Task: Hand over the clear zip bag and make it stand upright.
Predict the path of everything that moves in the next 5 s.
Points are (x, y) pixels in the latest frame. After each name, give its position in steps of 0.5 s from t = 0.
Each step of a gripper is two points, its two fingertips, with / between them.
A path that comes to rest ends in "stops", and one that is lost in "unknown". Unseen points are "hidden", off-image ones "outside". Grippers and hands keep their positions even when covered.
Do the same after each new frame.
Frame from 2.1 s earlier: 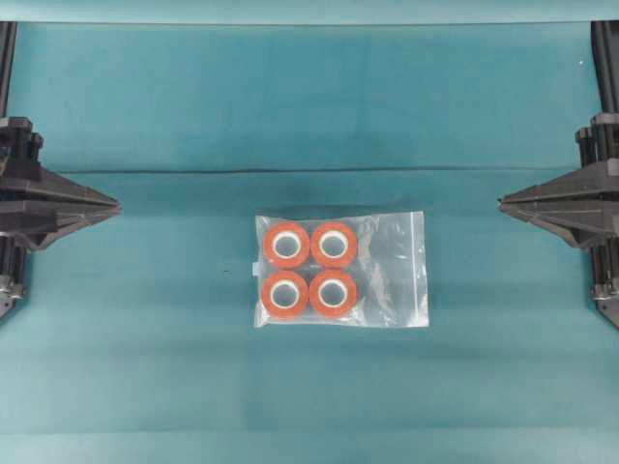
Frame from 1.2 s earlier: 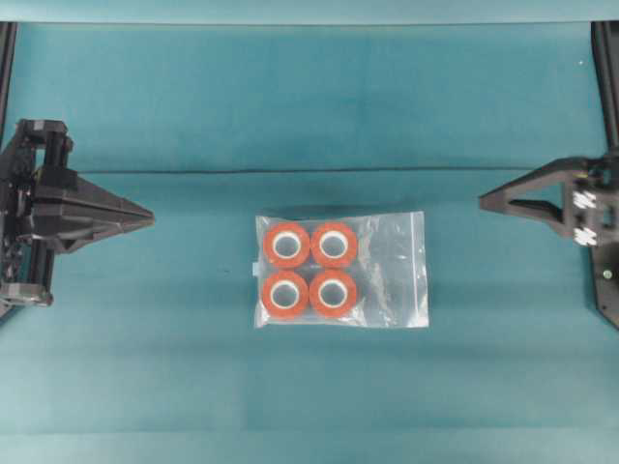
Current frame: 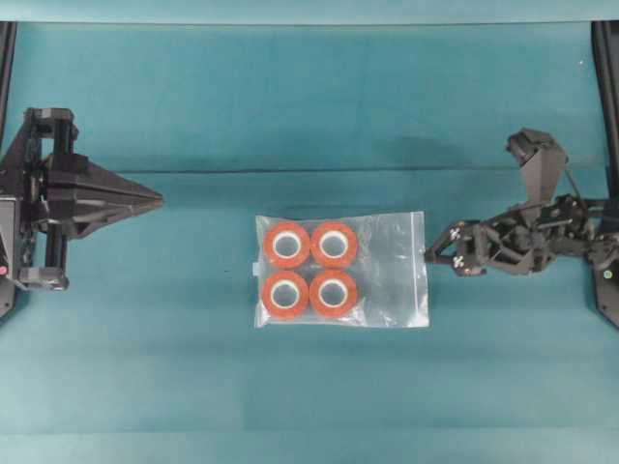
clear zip bag of orange tape rolls: (341, 270) (341, 270) (341, 270) (341, 270) (341, 270) (340, 270) (340, 270) (341, 267) (342, 256) (338, 250) (332, 244)
robot's left gripper: (162, 197)/(162, 197) (166, 202)/(166, 202) (156, 202)/(156, 202) (149, 202)/(149, 202) (148, 202)/(148, 202) (149, 202)/(149, 202) (149, 202)/(149, 202) (148, 201)/(148, 201) (149, 200)/(149, 200) (145, 198)/(145, 198) (134, 194)/(134, 194)
robot's right gripper: (422, 255)/(460, 255) (399, 258)/(436, 261) (375, 268)/(413, 270) (371, 269)/(406, 271) (396, 267)/(399, 268) (396, 268)/(399, 268) (395, 267)/(399, 268) (398, 287)/(402, 286) (389, 243)/(394, 240) (371, 219)/(375, 217) (357, 217)/(361, 213)

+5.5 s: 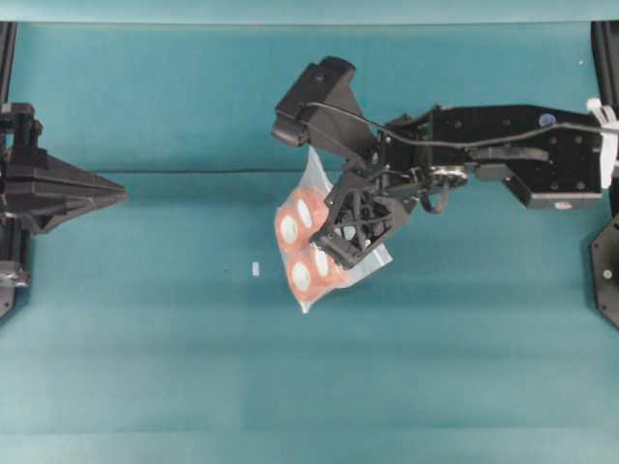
clear zip bag of orange tape rolls: (327, 238) (337, 223) (336, 226) (335, 228) (334, 232) (333, 240) (332, 247) (331, 250) stops
robot's left gripper: (124, 190)/(124, 190) (121, 189)/(121, 189) (119, 187)/(119, 187) (119, 186)/(119, 186) (119, 186)/(119, 186) (119, 186)/(119, 186) (121, 189)/(121, 189) (124, 192)/(124, 192) (145, 179)/(142, 230) (205, 208)/(207, 271) (253, 225)/(257, 285)
robot's right gripper: (336, 211)/(339, 206) (329, 205)/(332, 200) (330, 212)/(332, 206) (324, 212)/(326, 206) (330, 218)/(331, 212) (330, 228)/(330, 221) (327, 232)/(327, 225) (326, 235)/(326, 229) (327, 239)/(326, 232) stops

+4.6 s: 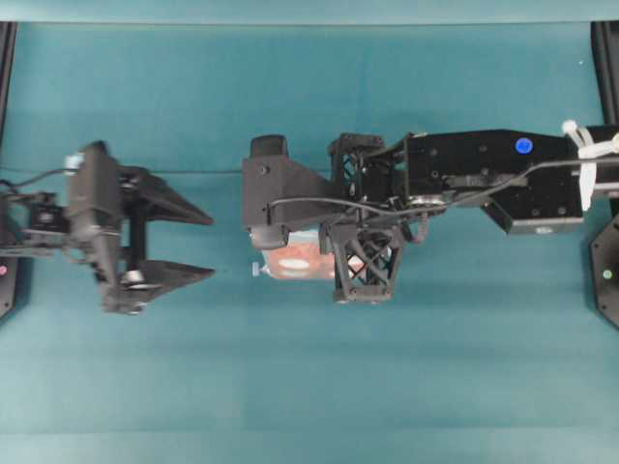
robot's left gripper: (217, 213)/(219, 275) (258, 227)/(262, 286) (285, 231)/(291, 290) (303, 234)/(309, 292) (308, 235)/(315, 292) (316, 248)/(319, 270) (317, 254)/(318, 269) stops
robot's right gripper: (326, 241)/(326, 234) (326, 241)/(326, 234) (325, 238)/(325, 232) (325, 238)/(325, 232) (325, 239)/(325, 232) (327, 240)/(327, 233) (327, 241)/(327, 234) (319, 241)/(319, 233) (319, 281)/(322, 212) (330, 277)/(335, 207) (366, 273)/(374, 200)

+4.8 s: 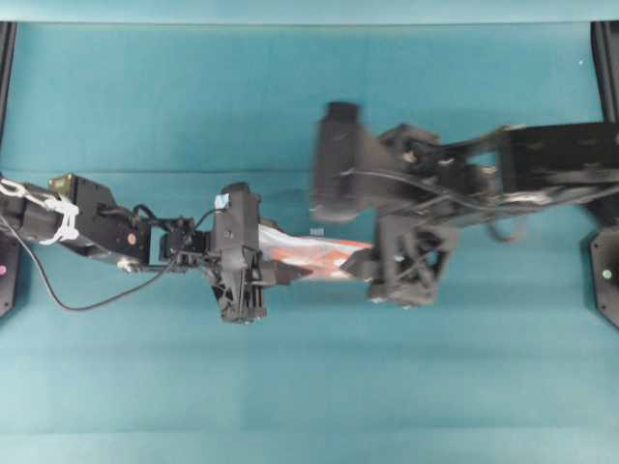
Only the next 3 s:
robot's right gripper: (346, 272)/(353, 200) (378, 287)/(382, 213) (411, 294)/(412, 219) (426, 304)/(423, 228) (437, 302)/(434, 227) (442, 302)/(439, 228) (443, 303)/(439, 229)

